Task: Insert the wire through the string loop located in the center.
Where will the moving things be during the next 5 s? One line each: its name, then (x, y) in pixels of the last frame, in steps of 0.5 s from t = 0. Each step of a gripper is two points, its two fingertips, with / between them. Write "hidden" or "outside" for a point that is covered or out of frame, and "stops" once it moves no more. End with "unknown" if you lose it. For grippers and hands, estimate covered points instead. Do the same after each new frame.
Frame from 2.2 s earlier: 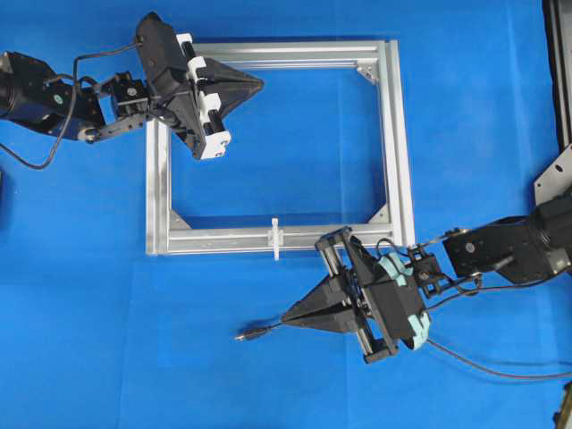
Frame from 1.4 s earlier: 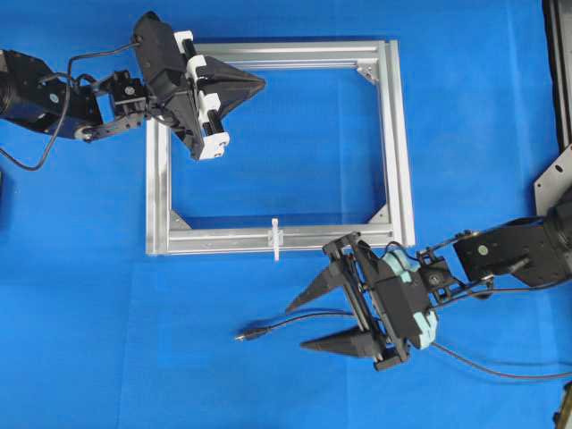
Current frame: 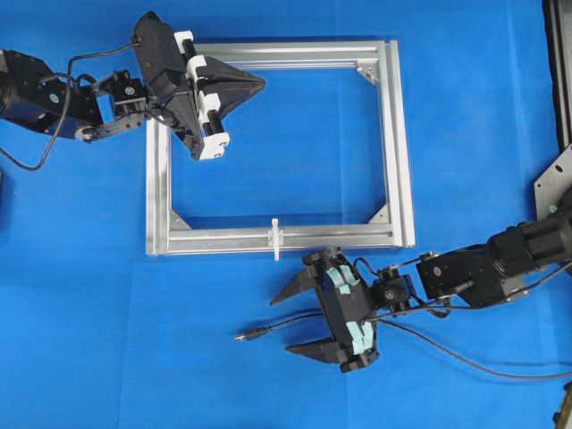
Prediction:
black wire with plug: (408, 331) (408, 329) (408, 328) (408, 326) (408, 326) (408, 326) (412, 323) (425, 316) (430, 298) (434, 279) (438, 261)
robot's right gripper: (286, 356)/(273, 306) (280, 331)/(279, 330) (280, 331)/(280, 330) (285, 330)/(284, 329) (286, 331)/(285, 329) (286, 331)/(285, 329) (286, 330)/(285, 329) (308, 322)/(307, 321) (341, 311)/(340, 309) (331, 282)/(331, 280) (331, 245)/(330, 243)

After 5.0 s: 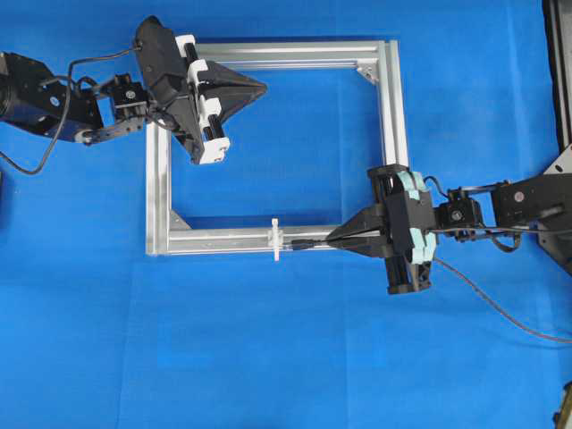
black wire with plug: (438, 261) (438, 260) (438, 260) (438, 260) (433, 262) (422, 265) (411, 269) (404, 272) stops
robot's left gripper: (261, 93)/(262, 96) (261, 93)/(262, 97) (261, 93)/(262, 97) (261, 93)/(262, 97) (261, 93)/(263, 97) (259, 94)/(261, 98) (257, 97)/(258, 101) (250, 166)/(251, 170) (241, 256)/(241, 260) (241, 259)/(241, 264) (247, 228)/(238, 288)
robot's right gripper: (331, 245)/(330, 243) (330, 243)/(330, 242) (330, 243)/(330, 242) (330, 243)/(330, 242) (325, 244)/(325, 243) (281, 249)/(281, 248) (276, 250)/(275, 248) stops

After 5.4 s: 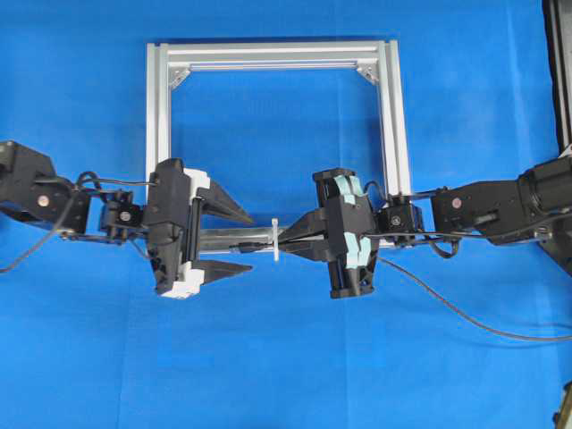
black wire with plug: (404, 272) (404, 272) (404, 272) (404, 272) (404, 270) (404, 270) (392, 282) (362, 290) (339, 286) stops
robot's left gripper: (247, 218)/(242, 276) (252, 219)/(248, 275) (252, 220)/(247, 277) (252, 220)/(247, 277) (250, 245)/(249, 253) (250, 244)/(249, 252) (233, 241)/(233, 250) (176, 235)/(175, 243) (120, 226)/(119, 235) (111, 227)/(110, 235) (113, 206)/(107, 259)
robot's right gripper: (276, 247)/(276, 245) (276, 247)/(276, 245) (276, 247)/(276, 246) (277, 247)/(277, 246) (276, 246)/(276, 245) (279, 247)/(279, 246) (288, 272)/(284, 219) (305, 269)/(301, 216) stops

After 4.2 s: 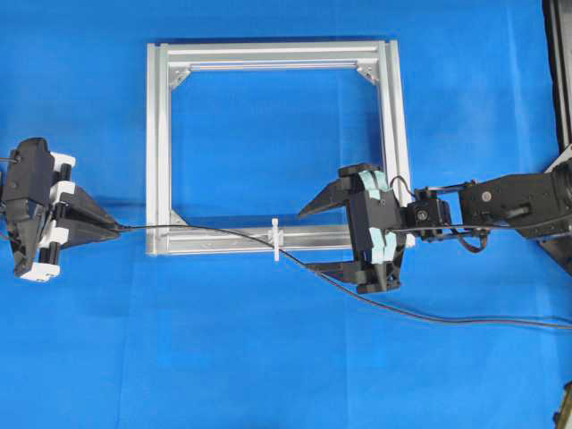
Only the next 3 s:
robot's left gripper: (112, 226)/(111, 235) (111, 226)/(109, 237) (113, 207)/(107, 258) (115, 202)/(104, 257) stops
robot's right gripper: (305, 269)/(301, 216) (304, 269)/(300, 217) (297, 269)/(293, 216) (294, 263)/(289, 205) stops

